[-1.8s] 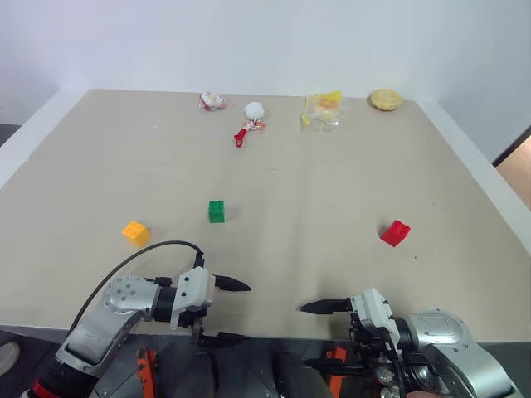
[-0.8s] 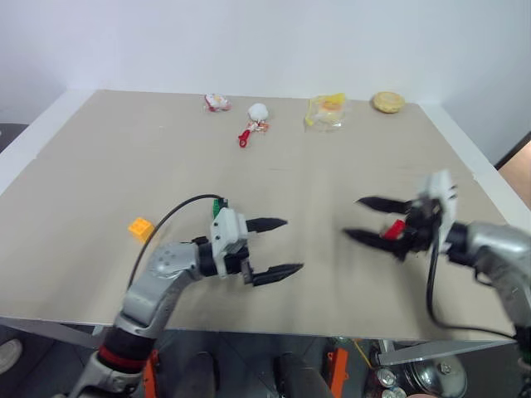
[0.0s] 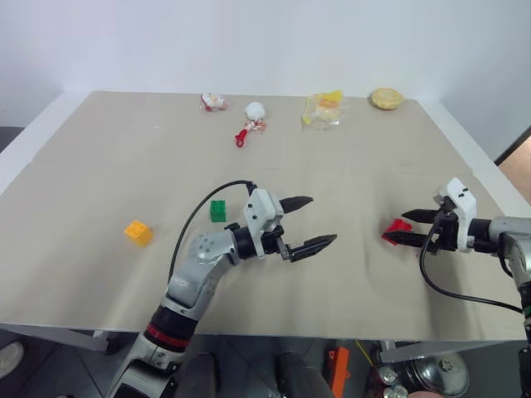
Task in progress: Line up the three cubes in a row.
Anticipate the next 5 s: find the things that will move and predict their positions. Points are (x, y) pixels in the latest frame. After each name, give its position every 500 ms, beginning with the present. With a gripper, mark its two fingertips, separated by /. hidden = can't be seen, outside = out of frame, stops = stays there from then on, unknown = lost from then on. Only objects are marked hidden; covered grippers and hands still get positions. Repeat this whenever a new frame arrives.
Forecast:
red cube: (397, 232) (387, 223) (353, 240) (333, 256) stops
green cube: (217, 211) (217, 211) (217, 211) (217, 211) (217, 211) (218, 211) (220, 210) (226, 206) (250, 232) (268, 254) (278, 257)
left gripper: (314, 199)/(338, 235) (314, 201)/(336, 238) (281, 220)/(291, 261) (261, 223)/(271, 262) (231, 198)/(258, 219) (201, 187)/(236, 191) (205, 199)/(235, 201) (219, 196)/(243, 199) (258, 226)/(267, 238) (284, 248)/(287, 266) (293, 250)/(296, 269)
right gripper: (401, 215)/(382, 235) (388, 212)/(373, 229) (350, 231)/(343, 250) (326, 244)/(326, 275) (312, 224)/(311, 261) (296, 195)/(292, 230) (292, 181)/(285, 214) (295, 183)/(289, 218) (311, 201)/(307, 240) (323, 214)/(319, 254) (326, 216)/(322, 256)

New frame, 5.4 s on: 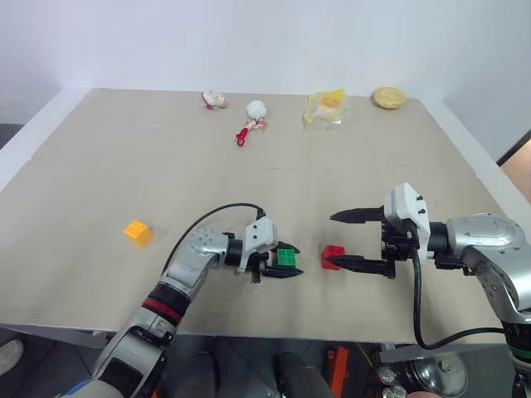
yellow cube: (138, 233) (138, 233) (138, 233) (137, 233) (136, 232) (127, 235) (120, 237) (121, 237) (123, 236) (172, 244) (231, 255)
left gripper: (300, 252)/(304, 272) (259, 199)/(278, 220) (179, 160)/(217, 165) (148, 191)/(186, 192) (117, 222)/(155, 219) (103, 227)/(140, 223) (96, 224)/(135, 220) (104, 228)/(143, 224) (113, 230)/(137, 226) (169, 237)/(184, 244) (237, 246)/(244, 266)
right gripper: (329, 218)/(324, 259) (319, 199)/(311, 239) (295, 176)/(285, 216) (283, 179)/(274, 219) (271, 182)/(263, 221) (269, 181)/(262, 220) (270, 179)/(262, 218) (270, 178)/(262, 217) (270, 178)/(262, 217) (288, 196)/(282, 238) (310, 218)/(308, 265)

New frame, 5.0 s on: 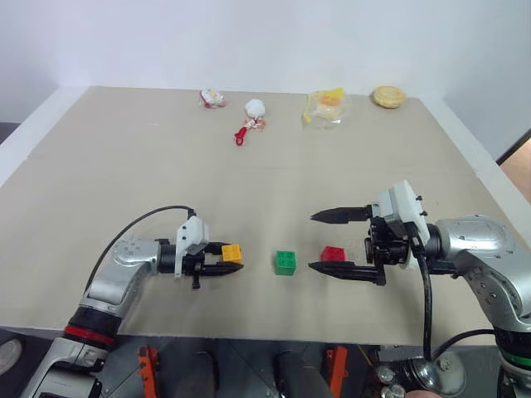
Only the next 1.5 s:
yellow cube: (231, 255) (233, 262) (237, 263) (239, 263)
left gripper: (237, 246)/(244, 266) (242, 255)/(244, 274) (246, 255)/(249, 275) (250, 246)/(252, 275)

